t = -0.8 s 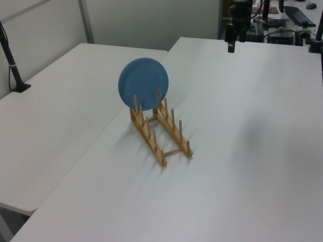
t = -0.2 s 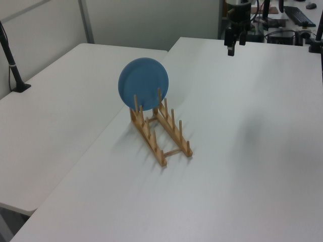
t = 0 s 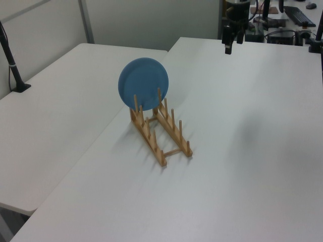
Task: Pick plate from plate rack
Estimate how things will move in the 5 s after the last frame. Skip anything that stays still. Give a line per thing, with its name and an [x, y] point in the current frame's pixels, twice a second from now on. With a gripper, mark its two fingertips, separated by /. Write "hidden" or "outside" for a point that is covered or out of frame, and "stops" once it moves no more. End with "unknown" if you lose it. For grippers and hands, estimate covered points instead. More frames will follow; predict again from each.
blue plate: [143, 84] [143, 84] [143, 84] [143, 84] [143, 84] [141, 82] [138, 73] [138, 50] [151, 34] [190, 51] [226, 75]
gripper: [239, 44]/[228, 54] [212, 27]/[201, 34] [163, 49]/[154, 59] [153, 58]/[148, 68] [152, 61]/[150, 67] [152, 62]/[152, 63] [151, 53]/[151, 55] [153, 29]/[152, 31] [166, 15]/[165, 16] [208, 39]/[207, 40] [236, 65]/[236, 65]

